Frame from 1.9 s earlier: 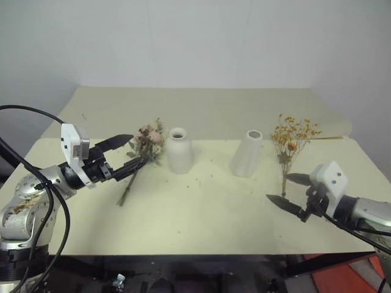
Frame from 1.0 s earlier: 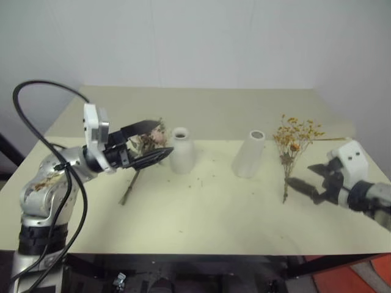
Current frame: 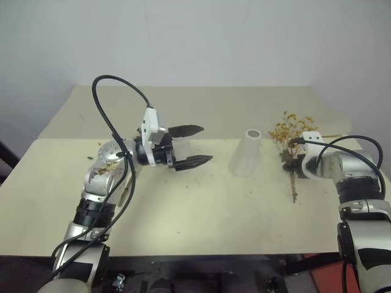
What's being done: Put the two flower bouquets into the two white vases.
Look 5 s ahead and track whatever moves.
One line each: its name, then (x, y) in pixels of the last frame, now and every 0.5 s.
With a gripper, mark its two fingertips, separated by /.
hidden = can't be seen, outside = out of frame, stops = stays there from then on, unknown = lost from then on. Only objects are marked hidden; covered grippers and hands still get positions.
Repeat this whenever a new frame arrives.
yellow flower bouquet: (293, 146) (298, 113) (345, 27) (324, 39) (303, 50) (290, 62) (270, 97) (262, 108) (259, 109) (264, 110) (265, 109)
left gripper: (204, 129)/(213, 157) (199, 123)/(210, 150) (197, 121)/(207, 148) (196, 121)/(207, 148) (195, 121)/(207, 148) (195, 119)/(207, 145) (195, 116)/(208, 142) (191, 110)/(205, 136) (141, 111)/(164, 125) (111, 139)/(137, 149) (119, 154)/(141, 166)
right gripper: (283, 167)/(290, 153) (287, 128)/(293, 122) (315, 53)/(321, 54) (293, 69)/(299, 70) (271, 85)/(276, 86) (259, 97)/(264, 98) (245, 109)/(261, 108) (246, 121)/(274, 118) (236, 161)/(257, 145) (216, 174)/(231, 151) (210, 175)/(224, 152)

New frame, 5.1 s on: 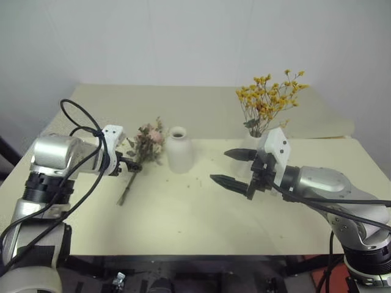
pink and white flower bouquet: (144, 152) (144, 152) (144, 149) (132, 122) (103, 36) (133, 24) (160, 31) (173, 48) (171, 60) (163, 75) (161, 89)
left gripper: (121, 156)/(142, 168) (129, 157)/(153, 170) (137, 161)/(145, 165) (126, 136)/(132, 138) (116, 51)/(121, 50) (149, 51)/(155, 50) (170, 67)/(176, 68) (177, 88)/(183, 89) (173, 99)/(186, 104) (165, 107)/(182, 119) (156, 109)/(173, 129)
right gripper: (210, 176)/(224, 153) (211, 175)/(227, 155) (212, 174)/(229, 154) (213, 172)/(229, 153) (213, 165)/(231, 146) (216, 161)/(237, 143) (218, 161)/(240, 144) (218, 162)/(240, 145) (220, 163)/(241, 147) (221, 165)/(242, 149) (222, 165)/(243, 149)

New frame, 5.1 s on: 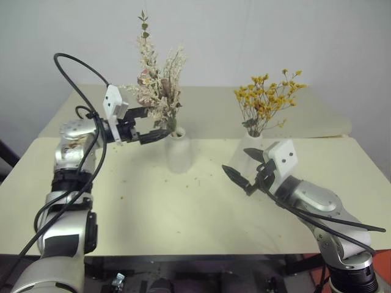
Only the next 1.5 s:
left gripper: (154, 110)/(171, 131) (117, 121)/(131, 144) (112, 132)/(128, 157) (110, 130)/(126, 154)
right gripper: (222, 165)/(243, 150) (249, 165)/(272, 151) (299, 175)/(323, 156) (307, 170)/(331, 151)

